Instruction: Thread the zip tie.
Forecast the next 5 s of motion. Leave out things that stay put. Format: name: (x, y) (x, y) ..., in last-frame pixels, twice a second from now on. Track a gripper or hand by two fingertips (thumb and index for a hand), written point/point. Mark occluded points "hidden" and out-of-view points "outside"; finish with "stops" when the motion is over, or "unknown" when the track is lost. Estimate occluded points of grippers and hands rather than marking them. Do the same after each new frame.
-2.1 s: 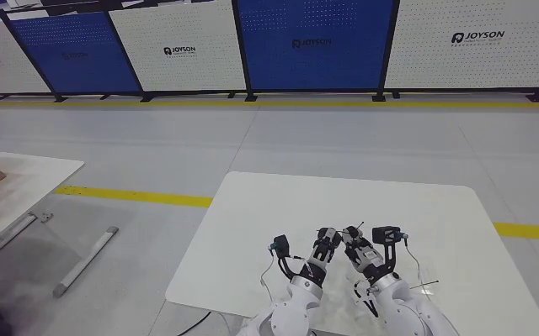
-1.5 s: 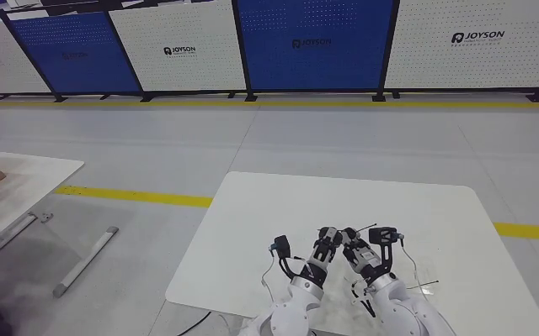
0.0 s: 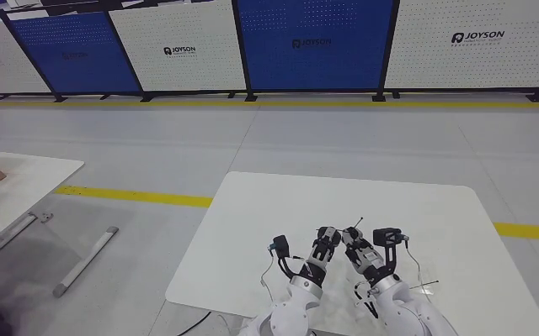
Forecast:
robot's left gripper: (332, 225)/(332, 225) (333, 225)/(333, 225) (327, 221)/(327, 221) (323, 219)/(323, 219) (325, 221)/(325, 220) stops
robot's right gripper: (342, 230)/(343, 230) (341, 231)/(341, 231) (335, 241)/(357, 235) (352, 238)/(357, 237) (357, 237)/(357, 237) (359, 230)/(359, 230) (358, 231)/(359, 231) (366, 229)/(366, 229) (350, 233)/(356, 232) (333, 243)/(370, 232) (332, 240)/(371, 230)

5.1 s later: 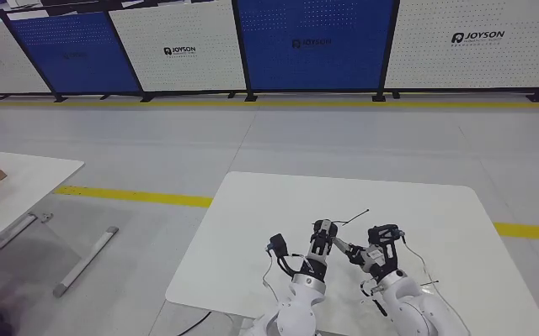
black zip tie: (329, 222) (332, 224) (334, 226) (333, 225) (333, 225) (334, 224) (331, 221) (331, 221) (328, 216) (312, 215) (307, 217)
black zip tie: (355, 218) (359, 220) (359, 222) (354, 222) (351, 222) (352, 222) (344, 225) (344, 228) (348, 222) (321, 218) (316, 221)
robot's left gripper: (328, 218)/(328, 218) (329, 220)/(329, 219) (332, 222)/(332, 222) (330, 222)/(330, 221) (331, 221)/(331, 221) (333, 219)/(333, 218) (331, 215)/(331, 215) (331, 216)/(331, 215) (325, 213)/(325, 213) (309, 211)/(309, 211) (302, 215)/(302, 215)
robot's right gripper: (332, 240)/(371, 230) (331, 234)/(358, 225) (335, 226)/(349, 222) (341, 224)/(344, 223) (342, 224)/(342, 224) (341, 226)/(341, 226) (339, 227)/(339, 227) (338, 228)/(338, 228) (342, 224)/(344, 223) (386, 229)/(418, 224) (434, 237)/(460, 240)

